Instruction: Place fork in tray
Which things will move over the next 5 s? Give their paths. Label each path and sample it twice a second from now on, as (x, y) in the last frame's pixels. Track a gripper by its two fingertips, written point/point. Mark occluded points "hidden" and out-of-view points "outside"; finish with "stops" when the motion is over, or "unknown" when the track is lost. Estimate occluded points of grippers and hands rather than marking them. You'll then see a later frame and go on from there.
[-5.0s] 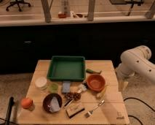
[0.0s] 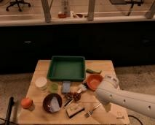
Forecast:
robot's right gripper: (108, 111)/(96, 94) (107, 112)/(95, 96) (106, 113)/(94, 97) (106, 113)/(94, 98) (106, 114)/(94, 99) (106, 114)/(94, 99) (106, 115)/(94, 100) (105, 115)/(92, 101) (103, 116)/(92, 104) (99, 112)/(96, 108) (98, 110)/(97, 109)

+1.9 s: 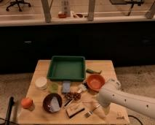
silver metal fork: (94, 109) (94, 109) (94, 109) (94, 109) (94, 109) (95, 109) (96, 110) (95, 111) (93, 111) (92, 108) (91, 105)
robot's right gripper: (106, 114)/(94, 99) (106, 114)/(94, 99) (106, 115)/(94, 100) (105, 115)/(92, 101) (104, 116)/(92, 103) (100, 113)/(95, 107) (98, 110)/(98, 109) (97, 111)/(97, 110) (94, 111)/(93, 110) (94, 109)/(93, 108) (95, 107)/(94, 106)

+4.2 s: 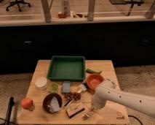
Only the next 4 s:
silver metal fork: (93, 110) (91, 107) (90, 104) (89, 101) (88, 97) (87, 94) (86, 91) (85, 88) (85, 85)
robot's right gripper: (94, 110)/(93, 109) (94, 108)/(93, 107) (95, 106)/(94, 106) (95, 105)/(94, 104) (96, 103)/(95, 102) (93, 97)/(92, 96) (90, 92)/(89, 92) (87, 88)/(86, 87) (85, 84)/(84, 83)

